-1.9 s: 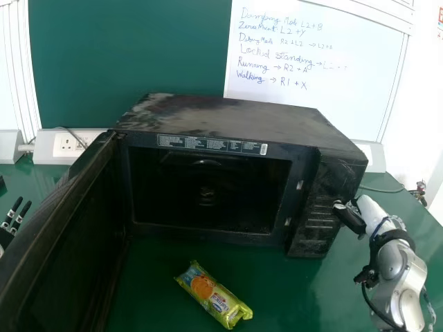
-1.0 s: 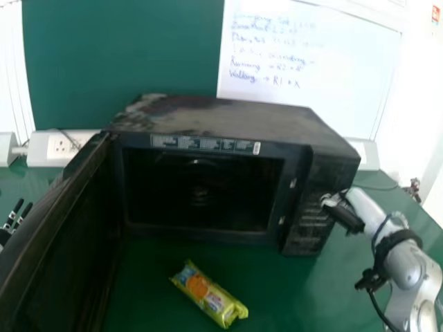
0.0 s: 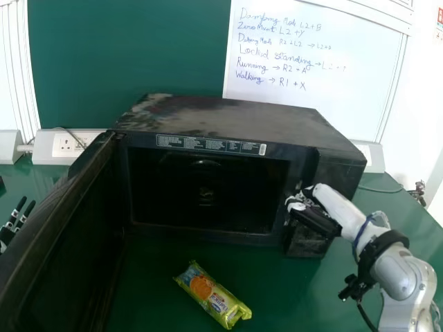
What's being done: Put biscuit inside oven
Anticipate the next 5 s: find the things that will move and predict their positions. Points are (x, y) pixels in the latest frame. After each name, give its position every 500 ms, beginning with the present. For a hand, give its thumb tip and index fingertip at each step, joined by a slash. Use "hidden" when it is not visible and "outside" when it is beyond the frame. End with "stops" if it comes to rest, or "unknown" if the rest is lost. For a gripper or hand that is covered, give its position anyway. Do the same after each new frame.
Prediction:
right robot hand: (287, 199)/(296, 196) (258, 213)/(268, 215) (229, 228)/(240, 234) (204, 244)/(217, 248) (191, 270)/(215, 244) (186, 289)/(212, 254) (186, 297)/(211, 259) (190, 300)/(215, 273) (191, 304)/(219, 280) (195, 305)/(222, 280) (194, 306)/(223, 283)

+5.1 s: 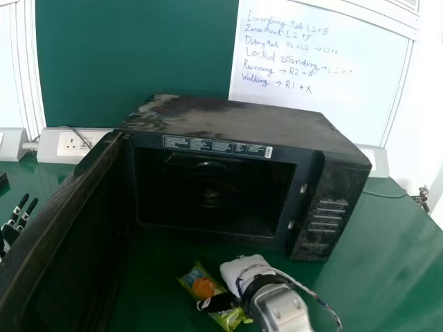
green biscuit packet: (215, 297) (216, 297) (218, 297) (218, 296) (222, 295) (223, 295) (224, 294) (224, 285) (222, 272) (216, 257) (210, 241)
right robot hand: (194, 306)/(223, 284) (196, 306)/(222, 283) (195, 303)/(222, 281) (194, 305)/(221, 281) (202, 294)/(223, 280) (203, 293)/(224, 280) (203, 292)/(224, 278) (203, 280)/(225, 267) (200, 267)/(222, 254) (195, 252)/(217, 240) (191, 232)/(213, 222)

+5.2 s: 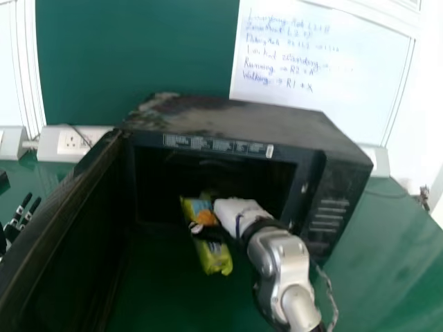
green biscuit packet: (207, 234) (198, 219) (189, 204) (202, 200) (213, 197) (216, 197) (219, 196) (221, 193) (222, 190) (222, 187) (219, 186)
right robot hand: (190, 224)/(211, 215) (182, 212)/(204, 203) (175, 200)/(197, 190) (189, 191)/(210, 183) (201, 185)/(220, 178) (202, 187)/(222, 180) (204, 188)/(223, 179) (206, 185)/(225, 176) (208, 182)/(226, 173) (209, 179)/(227, 171) (209, 178)/(227, 170)

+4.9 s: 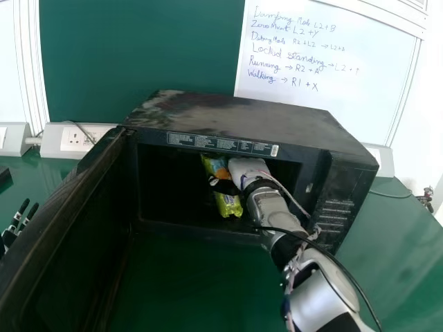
green biscuit packet: (222, 185) (207, 187) (191, 194) stops
left robot hand: (0, 222)/(28, 199) (0, 222)/(29, 199) (0, 222)/(29, 199) (0, 222)/(29, 199) (0, 222)/(29, 199) (0, 221)/(29, 199) (0, 221)/(30, 199) (0, 220)/(31, 198) (0, 218)/(33, 198) (4, 209)/(41, 203) (10, 198)/(51, 210)
right robot hand: (209, 178)/(227, 170) (209, 174)/(229, 167) (203, 174)/(224, 165) (199, 174)/(219, 164) (208, 180)/(226, 170) (224, 182)/(236, 178) (240, 183)/(246, 186) (275, 173)/(279, 179) (321, 154)/(327, 162) (347, 147)/(351, 157) (367, 143)/(369, 156)

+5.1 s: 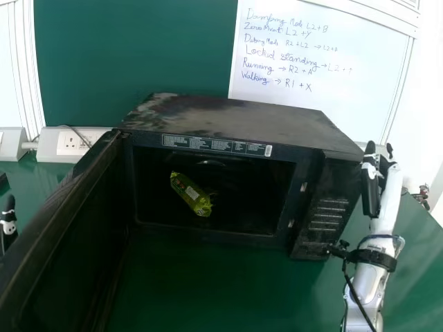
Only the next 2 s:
black microwave door: (62, 250) (78, 252) (179, 243) (194, 224) (209, 204)
left robot hand: (11, 196)/(53, 212) (29, 193)/(75, 207) (47, 190)/(106, 196) (71, 185)/(126, 194) (94, 180)/(146, 191)

